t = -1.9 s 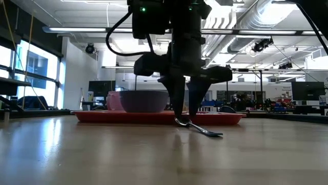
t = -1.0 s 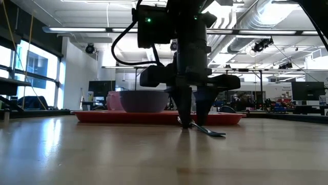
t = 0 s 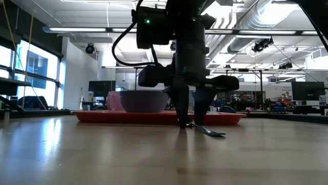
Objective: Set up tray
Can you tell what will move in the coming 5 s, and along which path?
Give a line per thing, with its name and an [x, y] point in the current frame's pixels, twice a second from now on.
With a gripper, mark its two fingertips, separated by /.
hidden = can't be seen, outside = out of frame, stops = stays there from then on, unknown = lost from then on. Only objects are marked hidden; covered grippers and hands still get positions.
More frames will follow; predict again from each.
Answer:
metal fork: [200, 128] [200, 128] [200, 128] [182, 95] [189, 93] [202, 99] [215, 104] [216, 108] [216, 112] stops
robot's right gripper: [184, 129]/[196, 129] [184, 129]/[196, 129] [191, 130]/[193, 130] [188, 104]/[188, 104] [199, 73]/[199, 73] [203, 82]/[203, 82] [214, 104]/[214, 104] [217, 112]/[217, 112] [218, 118]/[218, 118] stops

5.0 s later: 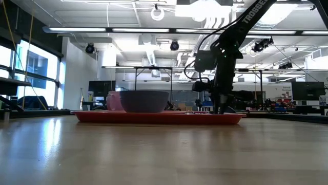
robot's left gripper: outside outside outside outside outside [98, 21]/[98, 19] [91, 41]/[91, 39] [89, 61]/[88, 53] [84, 79]/[80, 74] stops
robot's right gripper: [217, 118]/[219, 118] [215, 111]/[221, 113] [217, 76]/[222, 79] [222, 33]/[225, 38] [231, 11]/[231, 11] [239, 29]/[239, 29] [242, 35]/[242, 35] [244, 44]/[244, 44] [248, 51]/[248, 51] [250, 62]/[250, 62] [250, 62]/[250, 62]

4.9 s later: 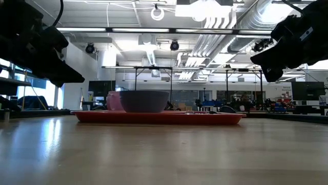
robot's left gripper: [84, 80]/[80, 76] [85, 71]/[81, 66] [85, 61]/[82, 55] [85, 62]/[82, 56] [85, 70]/[81, 64] stops
robot's right gripper: [250, 62]/[250, 62] [258, 75]/[258, 75] [257, 50]/[257, 50] [258, 47]/[258, 47] stops

